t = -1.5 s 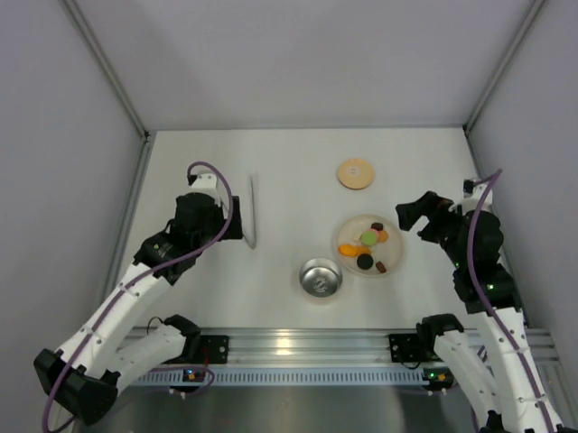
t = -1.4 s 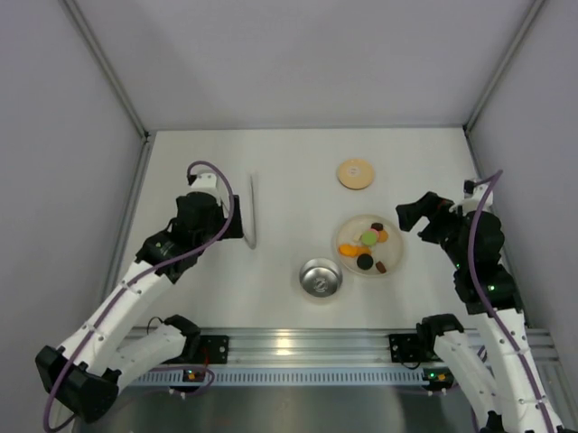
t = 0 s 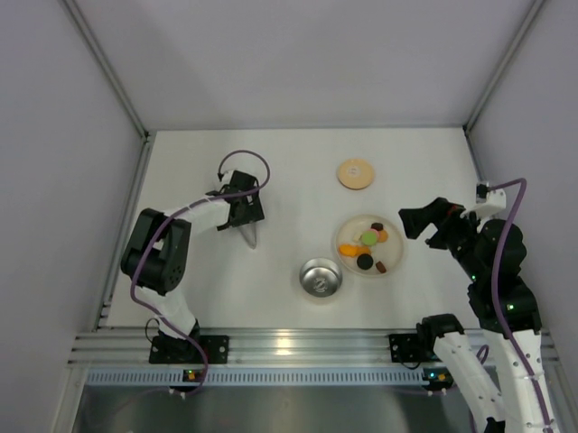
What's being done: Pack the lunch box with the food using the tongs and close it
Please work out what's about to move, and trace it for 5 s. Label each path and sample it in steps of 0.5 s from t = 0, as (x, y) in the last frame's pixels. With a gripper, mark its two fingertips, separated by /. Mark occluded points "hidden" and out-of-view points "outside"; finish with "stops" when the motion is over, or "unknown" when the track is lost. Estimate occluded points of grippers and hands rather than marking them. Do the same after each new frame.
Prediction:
metal tongs: (242, 209) (242, 205) (241, 200) (239, 199) (258, 210) (288, 222) (325, 244) (342, 259) (351, 267) (350, 269) (347, 270)
robot's left gripper: (228, 225)/(255, 218) (230, 219)/(254, 213) (241, 223)/(259, 220) (233, 217)/(255, 213) (236, 225)/(260, 223) (263, 222)/(288, 226) (308, 244)/(330, 256) (327, 259)/(346, 274) (337, 263)/(355, 277) (337, 263)/(353, 276) (333, 268)/(349, 280)
robot's right gripper: (402, 209)/(432, 215) (401, 210)/(431, 215) (398, 213)/(428, 218) (397, 215)/(426, 220) (396, 216)/(425, 222) (397, 216)/(426, 221) (400, 217)/(430, 224) (402, 218)/(432, 225) stops

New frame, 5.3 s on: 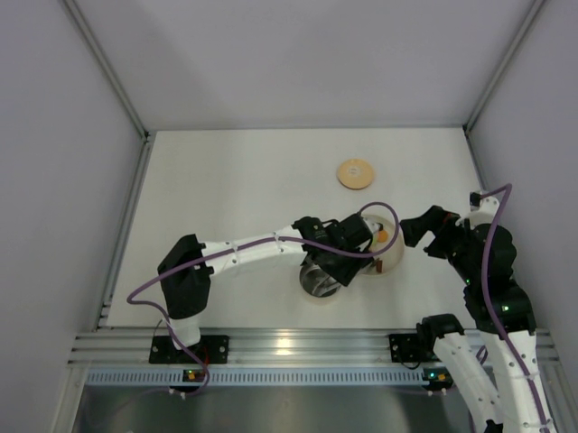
metal tongs: (347, 272) (344, 275) (343, 270) (330, 258) (281, 223) (261, 246) (259, 249) stops
robot's left gripper: (334, 270)/(349, 282) (337, 274)/(345, 280) (339, 270)/(344, 274) (332, 259)/(338, 263) (268, 215)/(277, 216) (254, 247)/(264, 247) (252, 250)/(267, 249) (248, 254)/(270, 251) (246, 257)/(272, 255) (245, 263)/(273, 261) (250, 261)/(268, 259)

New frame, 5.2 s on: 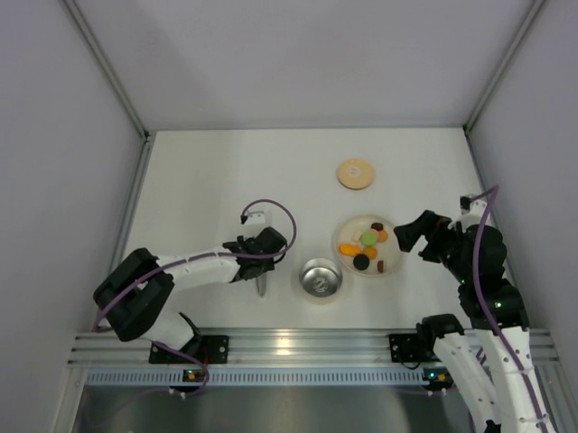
metal tongs: (259, 256) (268, 230) (299, 225) (334, 241) (346, 244) (342, 244) (342, 245) (342, 246) (341, 244) (320, 245) (295, 280)
cream rectangular food piece: (359, 235) (359, 235) (359, 235) hidden hidden hidden hidden hidden hidden (341, 224) (317, 262)
robot's left gripper: (252, 262)/(266, 260) (259, 243)/(275, 242) (289, 232)/(305, 236) (325, 248)/(342, 256) (334, 246)/(351, 255) (328, 246)/(343, 254) (330, 250)/(345, 257) (332, 253)/(343, 258) (333, 251)/(341, 256) (309, 249)/(317, 253) (285, 289)/(293, 294)

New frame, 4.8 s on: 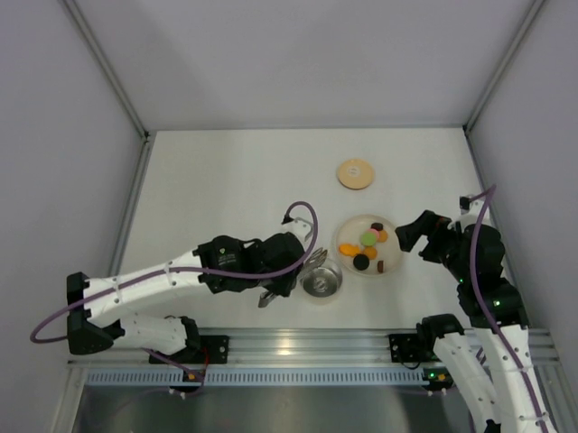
metal tongs: (294, 276) (299, 284) (315, 276) (343, 256) (352, 247) (355, 246) (356, 245) (355, 244) (355, 244) (346, 239) (306, 262)
cream rectangular food piece: (317, 257) (318, 272) (323, 286) stops
green round cookie: (368, 238) (368, 238) (368, 238) hidden hidden hidden hidden hidden hidden (367, 226) (331, 245)
robot's left gripper: (286, 279)/(294, 284) (283, 290)/(296, 298) (297, 283)/(312, 292) (333, 258)/(349, 267) (334, 251)/(351, 261) (338, 251)/(355, 261) (344, 251)/(357, 259) (342, 252)/(357, 260) (344, 253)/(355, 260) (340, 243)/(351, 250) (288, 264)/(299, 270)

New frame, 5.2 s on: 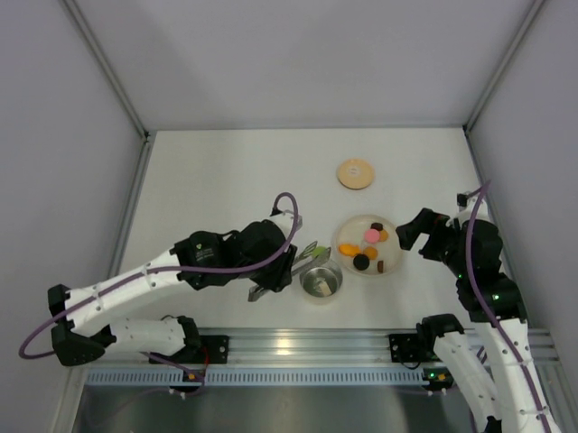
metal tongs: (293, 270) (288, 285) (303, 274) (333, 249) (351, 234) (356, 234) (355, 237) (354, 235) (334, 247) (308, 263) (292, 277)
green round cookie: (319, 252) (312, 275) (312, 286) stops
pink round cookie: (372, 235) (372, 235) (372, 235) (372, 235) (372, 235) (372, 235) (372, 235) (370, 231) (352, 239) (328, 252) (315, 268)
robot's left gripper: (279, 274)/(290, 280) (274, 288)/(288, 297) (283, 281)/(298, 291) (327, 250)/(343, 260) (334, 239)/(350, 247) (342, 240)/(357, 248) (342, 243)/(357, 252) (344, 243)/(354, 250) (336, 234)/(347, 240) (297, 258)/(308, 266) (278, 279)/(292, 288)

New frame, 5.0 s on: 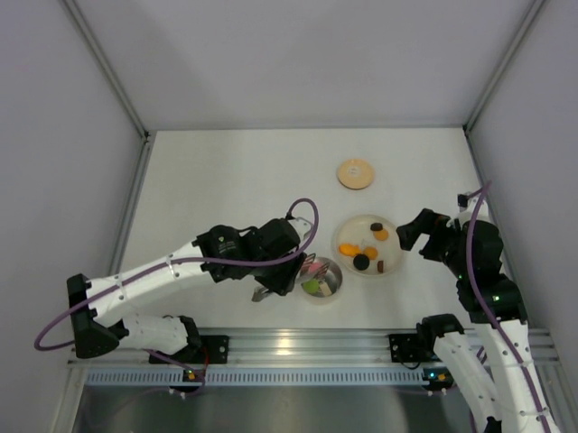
metal tongs: (292, 277) (307, 268) (345, 241) (357, 224) (361, 226) (361, 226) (360, 228) (360, 231) (360, 232) (357, 229) (319, 257)
dark brown chocolate piece: (377, 226) (377, 226) (377, 226) (377, 226) (376, 226) (376, 225) (376, 226) (377, 226) (375, 224) (373, 218) (342, 241)
robot's left gripper: (278, 279)/(291, 288) (282, 277)/(297, 287) (326, 245)/(342, 256) (340, 229)/(355, 237) (346, 231)/(361, 239) (347, 231)/(362, 239) (349, 233)/(362, 240) (348, 238)/(360, 244) (350, 238)/(359, 243) (348, 233)/(356, 238) (308, 258)/(317, 264)

